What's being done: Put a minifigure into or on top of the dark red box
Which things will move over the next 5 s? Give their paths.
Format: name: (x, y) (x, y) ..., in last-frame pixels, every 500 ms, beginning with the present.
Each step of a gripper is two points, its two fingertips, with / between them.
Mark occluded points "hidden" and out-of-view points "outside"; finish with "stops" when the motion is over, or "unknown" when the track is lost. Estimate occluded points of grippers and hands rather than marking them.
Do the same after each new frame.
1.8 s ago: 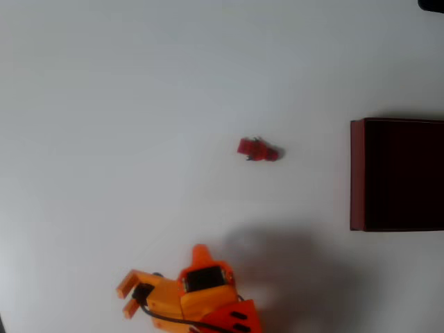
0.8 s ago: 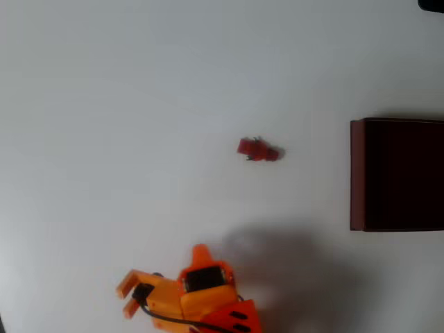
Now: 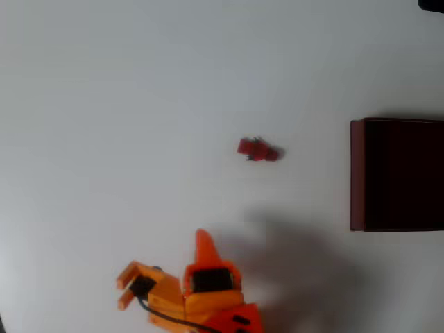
gripper: (201, 247)/(200, 235) (170, 235)/(176, 221) (223, 230)/(232, 208) (266, 210)/(275, 185) (267, 200)/(279, 173) (263, 182)/(275, 156) (257, 165)/(268, 140) (259, 167)/(269, 145) (260, 168)/(270, 147) (259, 170)/(269, 150) (261, 171)/(269, 155)

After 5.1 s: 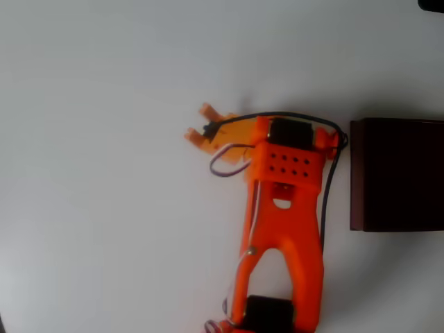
gripper: (261, 171)/(268, 156) (262, 172)/(265, 165) (266, 168)/(269, 161) (312, 176)/(318, 170) (377, 190)/(385, 187) (409, 170)/(416, 167) (406, 175)/(434, 163) (349, 173)/(370, 151) (238, 191)/(250, 162) (189, 224)/(190, 216) (175, 252)/(175, 252)

